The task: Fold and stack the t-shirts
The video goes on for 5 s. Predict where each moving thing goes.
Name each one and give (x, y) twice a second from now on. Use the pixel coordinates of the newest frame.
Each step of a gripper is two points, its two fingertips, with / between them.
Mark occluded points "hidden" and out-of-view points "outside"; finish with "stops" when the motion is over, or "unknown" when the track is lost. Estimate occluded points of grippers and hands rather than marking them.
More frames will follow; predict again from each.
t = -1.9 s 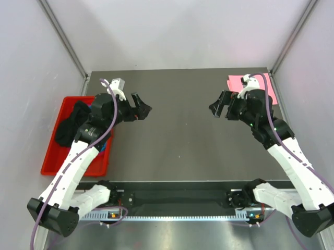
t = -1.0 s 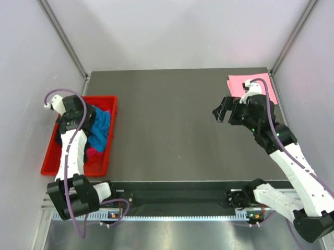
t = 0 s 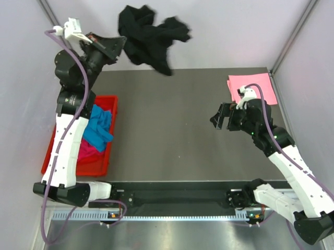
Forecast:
black t-shirt: (150, 38) (192, 105) (188, 135) (188, 135) (188, 135) (188, 135) (190, 134) (197, 132) (197, 120) (181, 106) (179, 124)
robot's left gripper: (124, 37)/(124, 37) (153, 129)/(160, 126) (157, 133)/(165, 130) (160, 136)/(168, 133) (161, 135)/(168, 132) (161, 136)/(168, 133) (152, 126)/(161, 123) (160, 130)/(168, 127) (159, 98)/(159, 98) (150, 127)/(153, 126) (151, 117)/(161, 115)
robot's right gripper: (211, 118)/(229, 118) (213, 120)/(231, 121) (205, 138)/(215, 138) (196, 152)/(205, 154) (191, 153)/(198, 157) (190, 160)/(194, 162) (208, 118)/(208, 118) (239, 112)/(239, 112) (245, 76)/(245, 76) (265, 81)/(265, 81) (246, 126)/(246, 126)

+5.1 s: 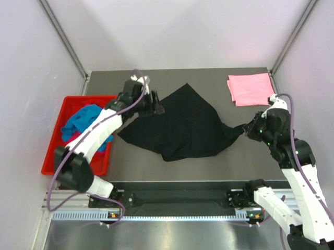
black t-shirt: (179, 127) (179, 127) (179, 128) (175, 140) (175, 140) (175, 140) (175, 140) (175, 140) (174, 130) (174, 71) (203, 90)
robot's left gripper: (153, 112)/(163, 110) (155, 103)/(164, 103) (154, 112)/(154, 112) (138, 135)/(146, 134) (147, 95)/(155, 95) (152, 99)/(159, 100) (152, 101)/(158, 102) (156, 102)/(158, 103) (150, 95)/(150, 95) (71, 31)/(71, 31) (100, 47)/(100, 47)
robot's right gripper: (246, 126)/(246, 126) (240, 126)/(240, 126) (240, 125)/(240, 125) (238, 123)/(238, 123) (234, 125)/(234, 125) (231, 123)/(231, 123) (230, 122)/(230, 122) (230, 122)/(230, 122) (233, 106)/(233, 106) (297, 35)/(297, 35) (302, 42)/(302, 42)

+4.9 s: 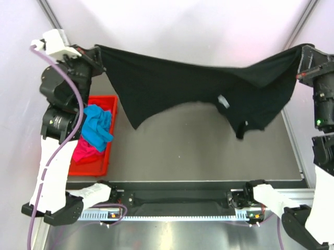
black t-shirt: (204, 86) (204, 109) (218, 100) (222, 117) (196, 133) (178, 136) (177, 129) (176, 129) (176, 134) (177, 138) (177, 139)
robot's left gripper: (97, 47)/(97, 47) (122, 49)/(122, 49) (103, 43)/(103, 43) (101, 69)/(101, 69) (124, 67)/(124, 67) (120, 87)/(120, 87) (123, 77)/(123, 77) (124, 83)/(124, 83) (123, 93)/(123, 93) (122, 101)/(122, 101) (122, 107)/(122, 107)
robot's right gripper: (307, 44)/(307, 44) (265, 37)/(265, 38) (306, 28)/(306, 28) outside (293, 55)/(293, 55) (227, 72)/(227, 72) (223, 64)/(223, 64) (231, 76)/(232, 76) (236, 96)/(236, 96) (235, 124)/(235, 124) (233, 125)/(233, 125)

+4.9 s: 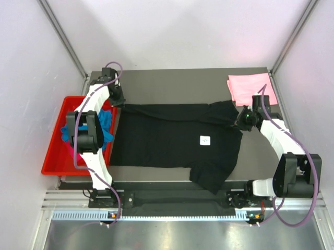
robot's left gripper: (123, 107)/(123, 107) (122, 113)/(122, 113) (120, 114)/(121, 114) (129, 114)/(133, 113) (129, 115)/(133, 114) (148, 106)/(152, 105) (144, 107)/(148, 106) (143, 107)/(147, 105) (143, 106)/(147, 105) (143, 105)/(147, 103) (142, 104)/(148, 102)
robot's right gripper: (233, 125)/(233, 125) (231, 132)/(231, 132) (231, 139)/(231, 139) (231, 140)/(231, 140) (233, 143)/(235, 144) (234, 124)/(242, 128) (229, 109)/(234, 111) (230, 107)/(235, 109) (239, 114)/(239, 114) (239, 113)/(242, 115) (218, 114)/(218, 114)

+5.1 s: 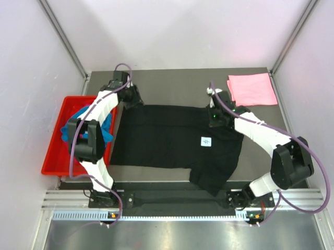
robot's left gripper: (137, 107)/(143, 104) (133, 110)/(138, 107) (131, 110)/(137, 106) (132, 110)/(137, 106) (132, 110)/(137, 106) (133, 118)/(139, 114) (131, 113)/(137, 110) stops
robot's right gripper: (211, 122)/(211, 122) (213, 137)/(214, 137) (216, 136)/(218, 135) (214, 130)/(217, 129) (216, 128)/(216, 128) (216, 134)/(217, 134) (213, 124)/(219, 124) (210, 126)/(211, 126) (211, 134)/(214, 133) (211, 131)/(214, 130) (207, 131)/(207, 131)

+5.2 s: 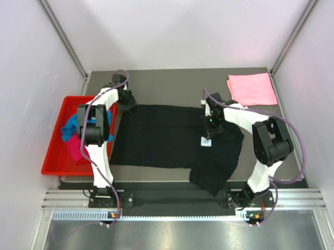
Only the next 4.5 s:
robot's left gripper: (131, 113)/(137, 110) (131, 113)/(137, 110) (131, 112)/(137, 109) (131, 111)/(137, 108) (131, 110)/(137, 107) (131, 108)/(137, 105) (167, 107)/(173, 106) (194, 133)/(201, 131) (198, 140)/(204, 139) (201, 140)/(201, 140)
robot's right gripper: (207, 137)/(207, 137) (201, 139)/(202, 140) (213, 117)/(220, 120) (238, 119)/(243, 122) (239, 121)/(239, 121) (242, 121)/(245, 123) (234, 125)/(240, 128) (227, 143)/(233, 147) (228, 142)/(232, 145) (229, 144)/(229, 144)

